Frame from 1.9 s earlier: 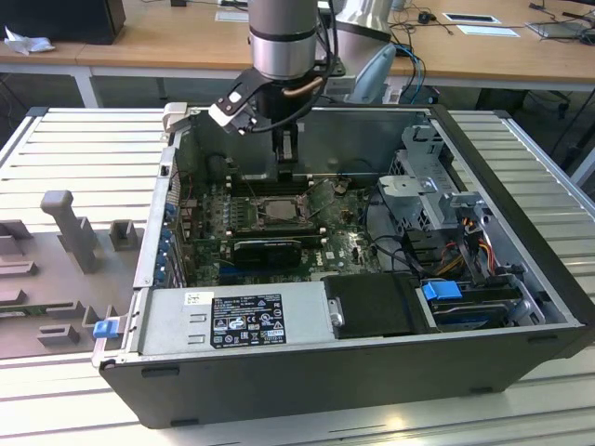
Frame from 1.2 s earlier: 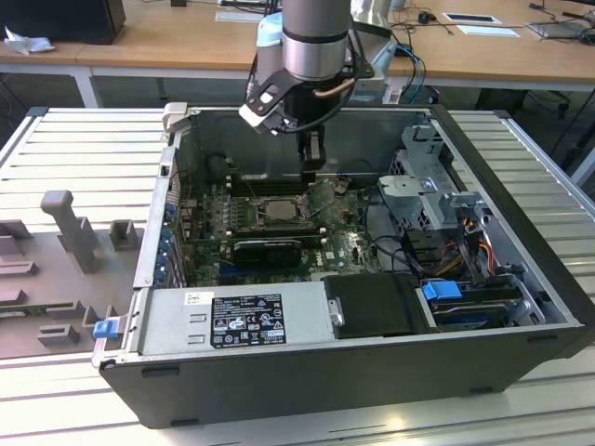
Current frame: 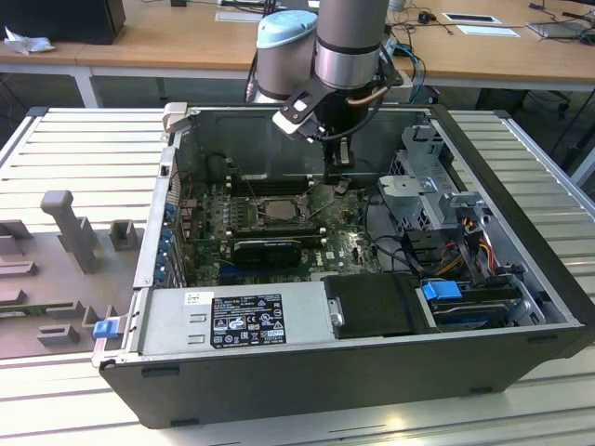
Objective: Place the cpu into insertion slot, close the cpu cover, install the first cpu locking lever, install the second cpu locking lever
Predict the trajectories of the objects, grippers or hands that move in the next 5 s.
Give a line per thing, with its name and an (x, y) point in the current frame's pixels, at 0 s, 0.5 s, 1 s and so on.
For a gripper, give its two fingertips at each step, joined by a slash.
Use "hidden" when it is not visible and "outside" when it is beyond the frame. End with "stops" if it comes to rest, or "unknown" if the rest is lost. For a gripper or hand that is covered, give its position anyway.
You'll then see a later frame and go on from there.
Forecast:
metal CPU socket cover: (319, 197) (319, 197) (315, 195) (308, 192) (299, 198) (290, 204) (282, 209) stops
gripper: (328, 184)/(328, 184) (342, 190)/(342, 190) (339, 190)/(339, 189) (326, 190)/(326, 190) (312, 190)/(312, 190) (306, 193)/(306, 192) (304, 197)/(303, 196) (294, 197)/(294, 197) (286, 198)/(286, 198) (281, 198)/(281, 198) (280, 198)/(280, 198)

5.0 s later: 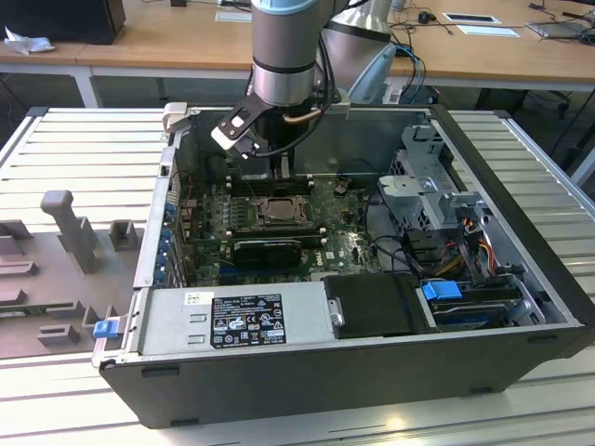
gripper: (280, 198)/(280, 198) (280, 193)/(280, 192) (280, 184)/(280, 184) stops

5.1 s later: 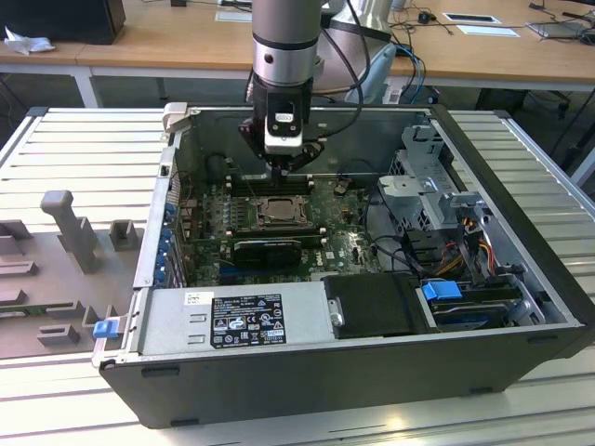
gripper: (279, 185)/(279, 185) (279, 185)/(279, 185) (281, 183)/(280, 182) (281, 183)/(281, 182) (280, 183)/(280, 182) (279, 183)/(278, 183) (271, 184)/(271, 184) (260, 184)/(260, 184) (254, 185)/(254, 185) (243, 185)/(243, 185) (233, 185)/(233, 185)

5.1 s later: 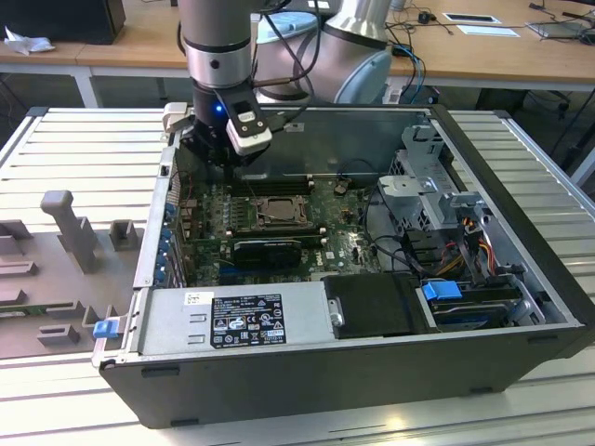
metal CPU locking lever: (246, 183) (246, 183) (246, 183) (252, 183) (263, 183) (275, 189) stops
gripper: (232, 185)/(232, 185) (231, 179)/(231, 179) (233, 177)/(233, 177) (241, 177)/(240, 177) (261, 176)/(260, 176) (264, 174)/(264, 174) (265, 177)/(264, 177) (270, 180)/(270, 180) (276, 181)/(276, 181) (278, 183)/(278, 183) (282, 183)/(282, 183)

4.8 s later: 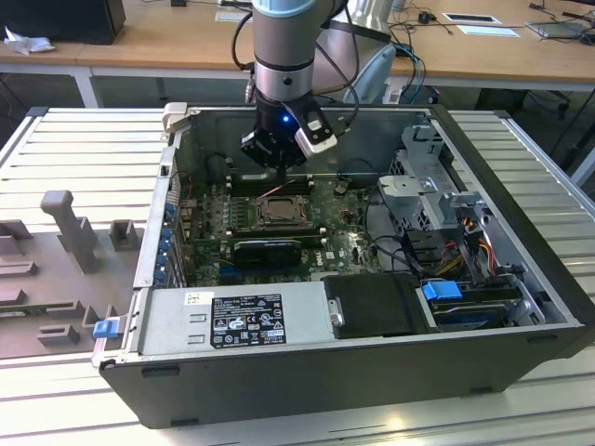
gripper: (281, 183)/(280, 183) (284, 184)/(284, 184) (289, 186)/(288, 187) (289, 189)/(288, 189) (288, 192)/(288, 192) (288, 194)/(288, 194) (288, 195)/(288, 195) (288, 197)/(288, 197) (288, 195)/(288, 195) (288, 189)/(288, 189) (289, 188)/(288, 188)

